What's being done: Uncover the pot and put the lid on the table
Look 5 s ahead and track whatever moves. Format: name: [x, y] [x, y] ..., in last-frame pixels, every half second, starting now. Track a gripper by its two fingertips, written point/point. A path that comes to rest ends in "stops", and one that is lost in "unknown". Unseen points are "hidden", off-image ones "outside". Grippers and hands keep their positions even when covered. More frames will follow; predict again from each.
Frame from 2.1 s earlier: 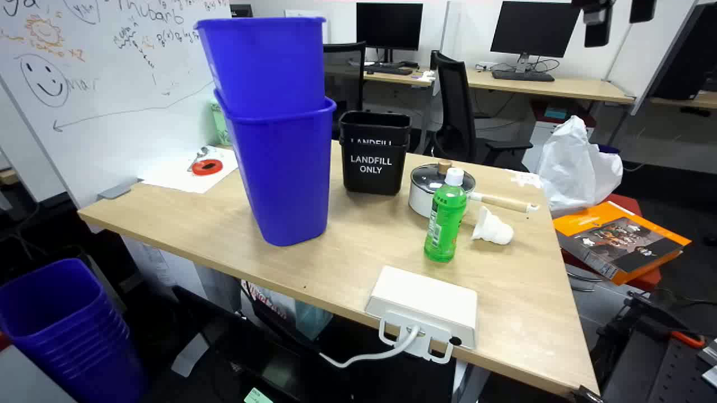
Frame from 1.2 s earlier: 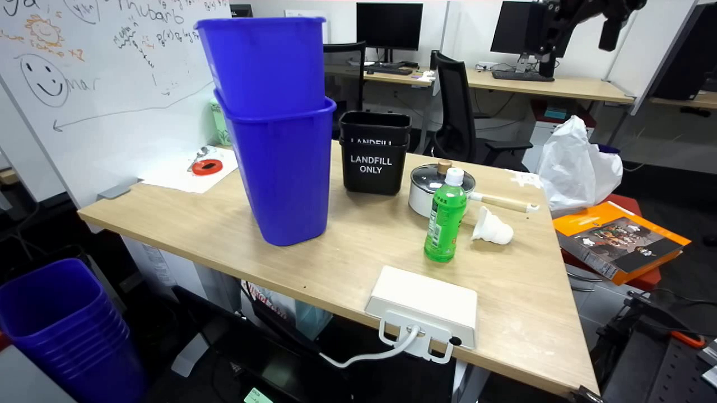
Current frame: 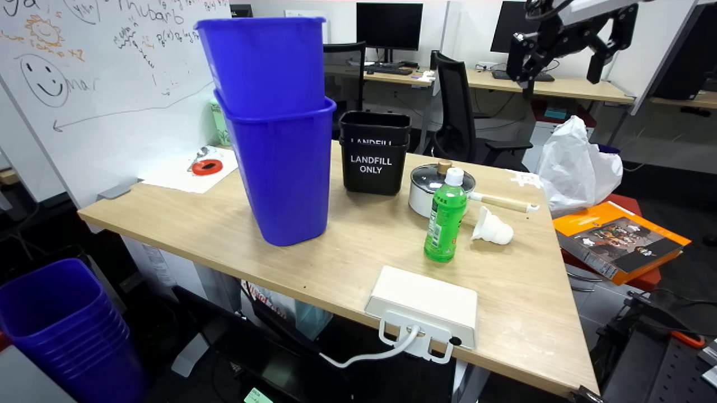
gripper: [589, 79]/[529, 97] [546, 120]/[494, 128] [535, 131]/[486, 134] [531, 132]/[482, 133] [509, 152]/[466, 144] [489, 159]/[450, 146] [484, 162]/[445, 149] [484, 162]/[446, 149] [477, 155]/[443, 140] [459, 157]/[430, 141] [450, 161]/[423, 144]

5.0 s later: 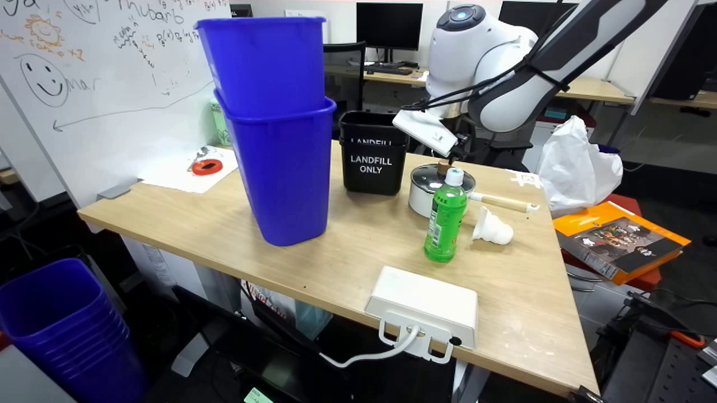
gripper: [450, 161]/[423, 144] [457, 161]/[430, 146] [457, 160]/[430, 144] [457, 160]/[430, 144] [457, 160]/[430, 144] [463, 163]/[438, 147] [460, 176]/[442, 157] [454, 176]/[441, 157] [448, 174]/[442, 161] [442, 169]/[439, 161] [444, 166]/[442, 159]

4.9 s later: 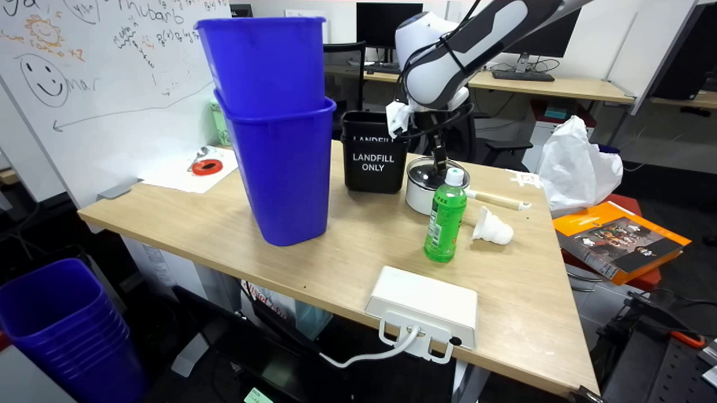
glass lid with wooden knob: [438, 174] [455, 150] [472, 127] [489, 108] [503, 102] [518, 97] [543, 92] [584, 85] [624, 79] [636, 97] [638, 124]
gripper: [443, 168]/[440, 160] [454, 153]/[452, 146] [470, 115]/[466, 108] [499, 95]/[492, 87] [526, 84]/[517, 76] [530, 79]/[519, 70] [533, 82]/[521, 75] [615, 55]/[592, 52] [632, 54]/[607, 51] [628, 63]/[604, 59] [624, 100]/[608, 94]

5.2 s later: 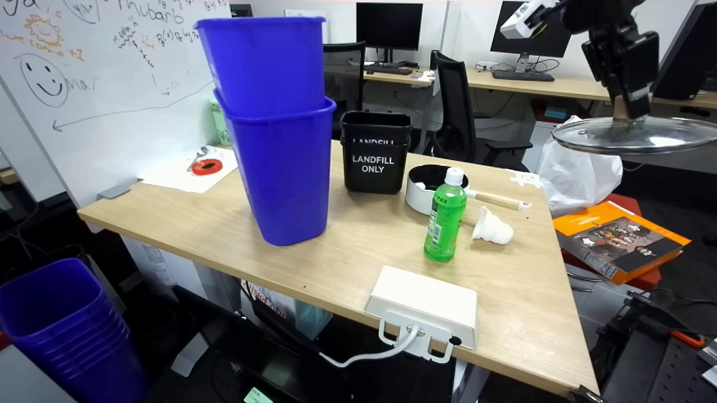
glass lid with wooden knob: [639, 134] [640, 160] [642, 186] [635, 209] [621, 230] [602, 261] [584, 293] [574, 314] [568, 327] [560, 333] [548, 333]
gripper: [637, 115]/[623, 109] [647, 177]/[631, 167] [646, 174]/[631, 164] [647, 175]/[632, 165] [630, 205]/[618, 194] [604, 245]/[595, 231] [588, 282]/[580, 265] [574, 304]/[566, 287] [574, 316]/[565, 299] [565, 324]/[555, 305] [556, 327]/[547, 307]

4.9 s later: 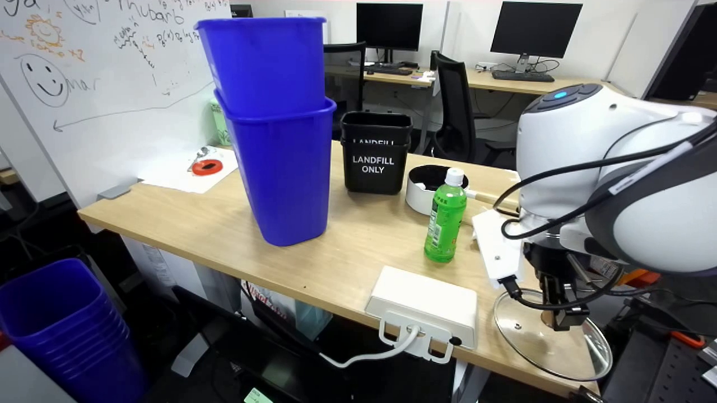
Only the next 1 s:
glass lid with wooden knob: [552, 334] [537, 331] [533, 331]
gripper: [557, 325]/[548, 305] [537, 327]/[527, 296] [525, 322]/[510, 284]

